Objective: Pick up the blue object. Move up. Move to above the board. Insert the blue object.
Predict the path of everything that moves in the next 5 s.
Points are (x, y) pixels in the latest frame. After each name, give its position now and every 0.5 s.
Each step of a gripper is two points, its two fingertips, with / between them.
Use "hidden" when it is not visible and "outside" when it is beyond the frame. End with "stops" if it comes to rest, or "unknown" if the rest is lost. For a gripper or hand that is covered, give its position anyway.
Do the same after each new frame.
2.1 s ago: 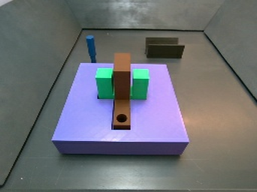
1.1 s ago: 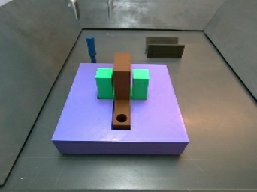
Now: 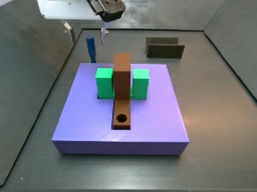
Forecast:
blue peg: (92, 49) (89, 49) (87, 49) (85, 48) (85, 45) (79, 21) (74, 1) hidden (118, 0) (114, 9) (114, 41)
gripper: (102, 43)/(74, 42) (93, 45)/(80, 45) (92, 45)/(80, 44) (91, 44)/(78, 44) (91, 43)/(78, 43) (88, 21)/(75, 20) outside outside outside outside (125, 28)/(91, 28)

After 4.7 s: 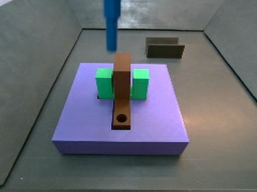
blue peg: (112, 15) (115, 58) (120, 83) (120, 91) (121, 94) (121, 93) (121, 93) (120, 96) (120, 102) (122, 108) (124, 113)
gripper: outside (128, 45)/(97, 47) (132, 77)/(106, 78) (129, 86)/(103, 86) (133, 87)/(108, 88) (133, 87)/(108, 87) (133, 86)/(108, 87) (131, 88)/(107, 89) (131, 97)/(108, 98) (130, 103)/(107, 104) (134, 111)/(112, 111)

